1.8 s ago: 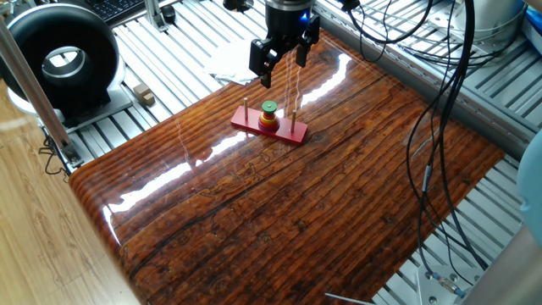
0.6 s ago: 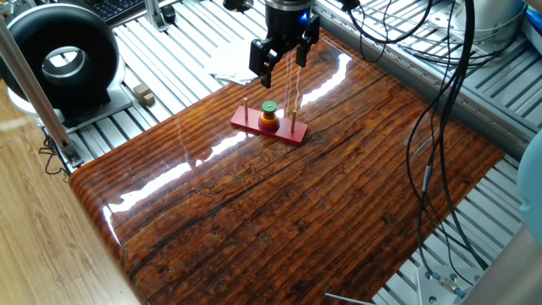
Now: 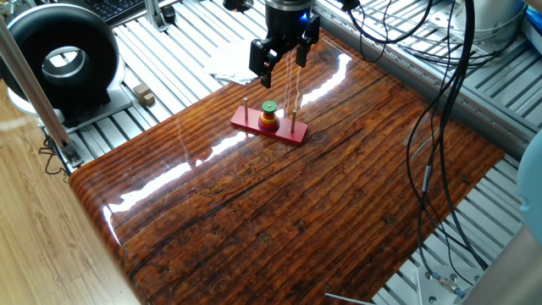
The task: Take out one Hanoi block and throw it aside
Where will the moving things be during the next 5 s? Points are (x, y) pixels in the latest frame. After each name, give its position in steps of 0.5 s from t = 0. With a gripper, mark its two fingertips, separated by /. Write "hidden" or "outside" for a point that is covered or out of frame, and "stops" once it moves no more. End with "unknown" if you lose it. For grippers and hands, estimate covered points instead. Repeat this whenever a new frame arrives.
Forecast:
gripper: (267, 84)/(300, 66) (267, 84)/(300, 66) (287, 75)/(287, 75) (286, 73)/(286, 73) (272, 79)/(272, 79) (265, 85)/(266, 85) (275, 82)/(275, 82) (268, 90)/(268, 89) (252, 92)/(269, 81) (247, 90)/(264, 75) (253, 104)/(268, 89)

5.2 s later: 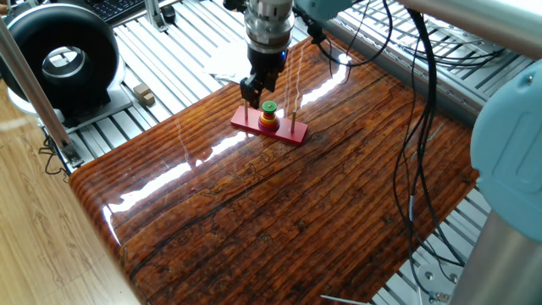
gripper: (254, 106)/(269, 91) (260, 112)/(275, 97) (263, 114)/(276, 101) (263, 114)/(276, 102) (264, 114)/(276, 103) (264, 114)/(276, 104) (263, 114)/(275, 104) (264, 112)/(275, 103) stops

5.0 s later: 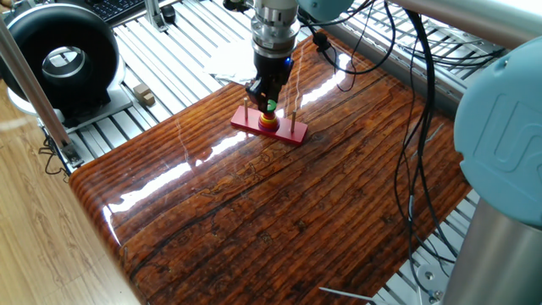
green Hanoi disc: (268, 105) (266, 98) (257, 91) (249, 101) (244, 120) (242, 134) (242, 142) (243, 151) stops
gripper: (263, 110)/(271, 102) (262, 102)/(270, 96) (254, 95)/(262, 89) (241, 103)/(250, 97) (235, 124)/(243, 119) (236, 136)/(245, 131) (237, 141)/(247, 135) (236, 144)/(252, 134) (235, 145)/(253, 134) (235, 141)/(253, 130) (235, 123)/(247, 116)

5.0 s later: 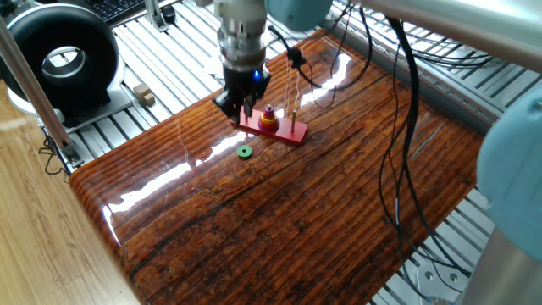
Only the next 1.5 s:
gripper: (235, 122)/(247, 115) (242, 90)/(242, 90) (245, 74)/(245, 74) (240, 67)/(241, 67)

